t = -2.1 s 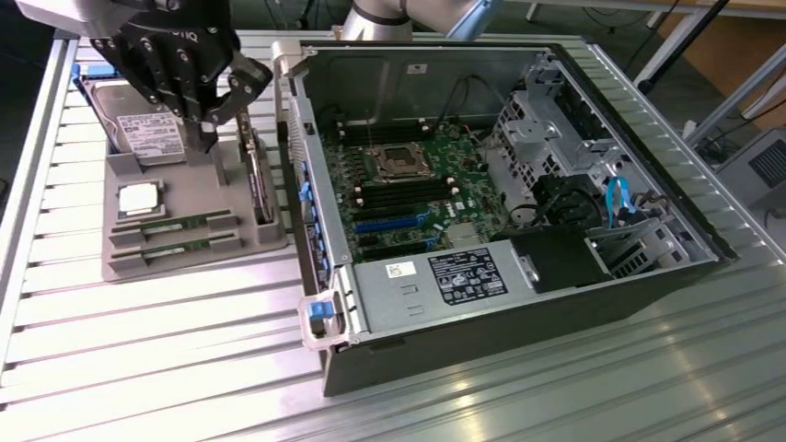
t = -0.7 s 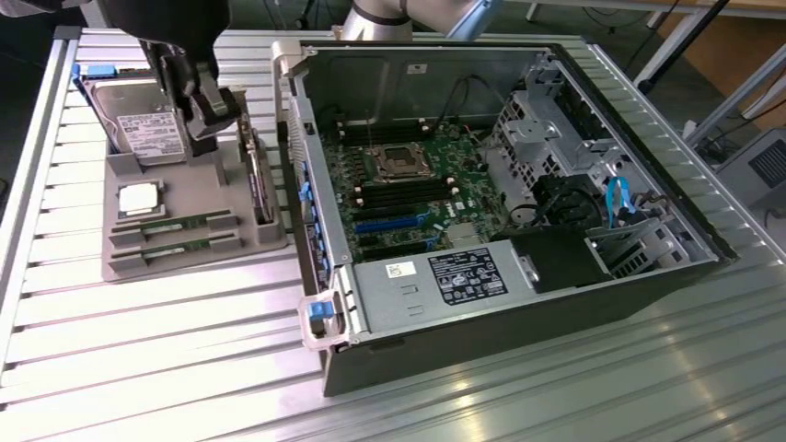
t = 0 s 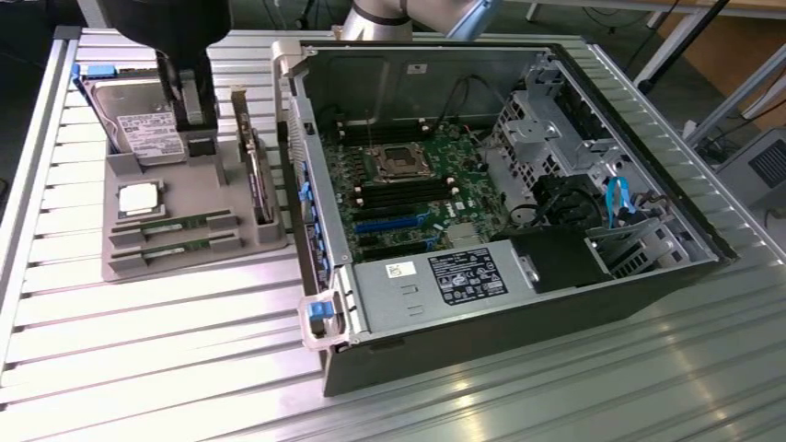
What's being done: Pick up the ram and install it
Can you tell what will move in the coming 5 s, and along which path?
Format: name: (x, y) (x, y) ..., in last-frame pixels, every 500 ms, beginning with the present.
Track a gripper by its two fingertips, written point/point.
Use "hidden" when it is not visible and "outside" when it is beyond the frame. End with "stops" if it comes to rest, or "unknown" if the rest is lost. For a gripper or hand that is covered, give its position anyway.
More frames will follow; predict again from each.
green RAM stick: (173, 249) (173, 249) (173, 249) (173, 249) (173, 249) (173, 249) (173, 249) (173, 249) (172, 247) (164, 235) (157, 222)
black robot gripper: (203, 155)/(201, 147) (200, 158)/(199, 150) (185, 169)/(185, 161) (179, 186)/(179, 179) (179, 204)/(179, 196) (177, 222)/(177, 213) (176, 239)/(176, 230) (176, 247)/(175, 239) (174, 249)/(173, 242) (167, 237)/(167, 231) (160, 225)/(160, 219)

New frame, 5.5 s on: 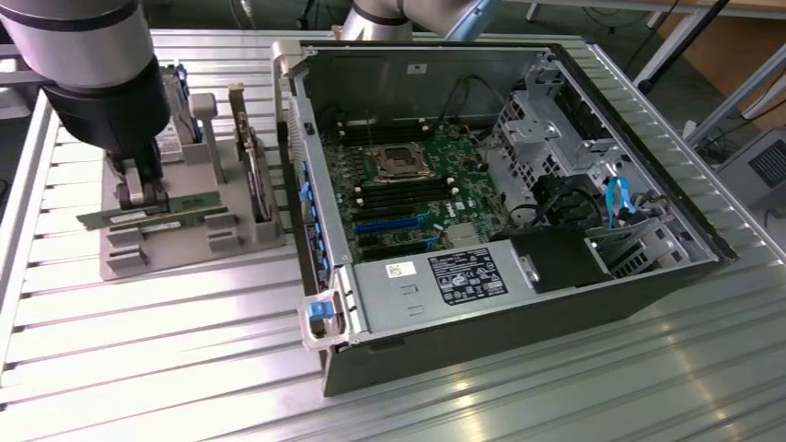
green RAM stick: (150, 210) (135, 185) (133, 160) (142, 138) (195, 136) (226, 135) (239, 136) (253, 137) (268, 138) (284, 139) (299, 141)
black robot gripper: (154, 212)/(154, 207) (141, 187)/(141, 182) (141, 161)/(141, 156) (151, 138)/(151, 133) (205, 137)/(205, 132) (236, 136)/(236, 131) (249, 136)/(249, 131) (263, 137)/(263, 132) (278, 139)/(278, 134) (293, 140)/(293, 135) (307, 142)/(307, 137)

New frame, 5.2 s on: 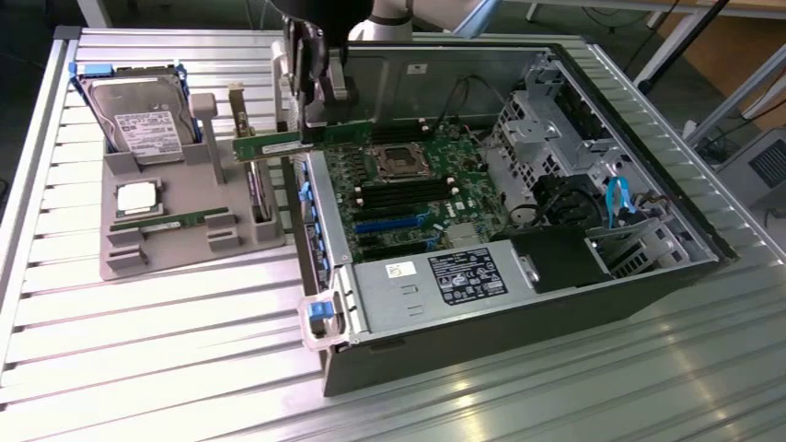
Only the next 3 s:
green RAM stick: (305, 141) (324, 142) (344, 143) (364, 143) (388, 147) (416, 149) (444, 148)
black robot gripper: (313, 142)/(313, 138) (333, 144)/(333, 139) (354, 145)/(353, 140) (374, 146)/(373, 141) (399, 149)/(398, 144) (428, 151)/(427, 146) (456, 149)/(454, 144)

